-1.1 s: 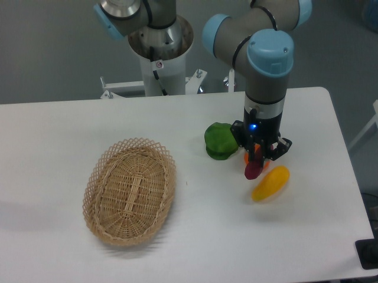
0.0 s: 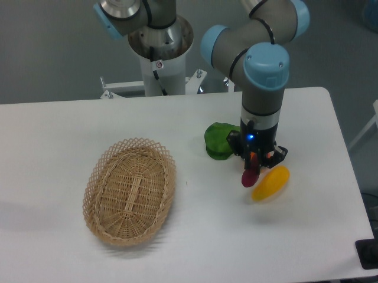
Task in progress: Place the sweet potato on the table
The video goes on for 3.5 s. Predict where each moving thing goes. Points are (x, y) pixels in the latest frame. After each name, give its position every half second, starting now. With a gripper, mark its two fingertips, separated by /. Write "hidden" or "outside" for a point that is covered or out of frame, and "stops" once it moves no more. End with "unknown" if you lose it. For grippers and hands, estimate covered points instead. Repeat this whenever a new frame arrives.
purple sweet potato: (252, 169) (235, 197) (211, 220) (202, 223) (200, 224) (200, 225) stops
gripper: (260, 171)/(249, 167) (244, 198)/(234, 195) (218, 222)/(208, 219) (207, 226)/(197, 222) (213, 227)/(191, 220) (222, 225)/(189, 215) (266, 207)/(229, 200) (300, 153)/(264, 137)

